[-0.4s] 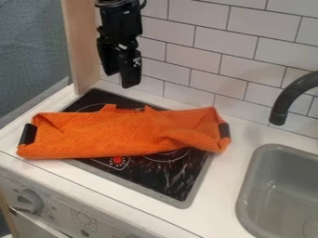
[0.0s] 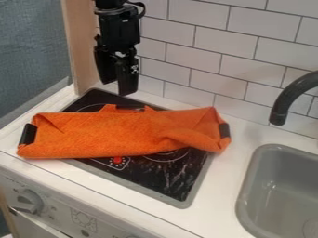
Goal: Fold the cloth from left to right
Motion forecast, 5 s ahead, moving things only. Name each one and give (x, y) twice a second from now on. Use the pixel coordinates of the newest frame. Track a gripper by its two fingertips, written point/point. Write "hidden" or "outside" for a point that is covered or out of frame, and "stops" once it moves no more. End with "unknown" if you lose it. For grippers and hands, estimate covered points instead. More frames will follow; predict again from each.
orange cloth: (125, 132) (125, 132) (125, 132) (125, 132) (125, 132) (124, 132) (120, 132) (120, 132) (122, 129) (133, 128) (144, 127)
black robot gripper: (107, 83)/(127, 94) (62, 96)/(83, 105) (18, 110)/(39, 115) (0, 121)/(23, 125) (0, 130)/(26, 135) (2, 138)/(31, 142) (14, 141)/(21, 143) (18, 140)/(23, 142) (28, 115)/(33, 116) (66, 105)/(71, 106) (104, 96)/(109, 96)

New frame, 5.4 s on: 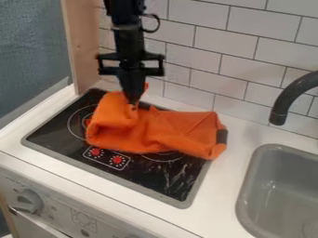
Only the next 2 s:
black robot gripper: (132, 104)/(136, 104) (129, 114)/(134, 114) (130, 122)/(134, 122) (118, 116)/(146, 119) (107, 96)/(142, 102)

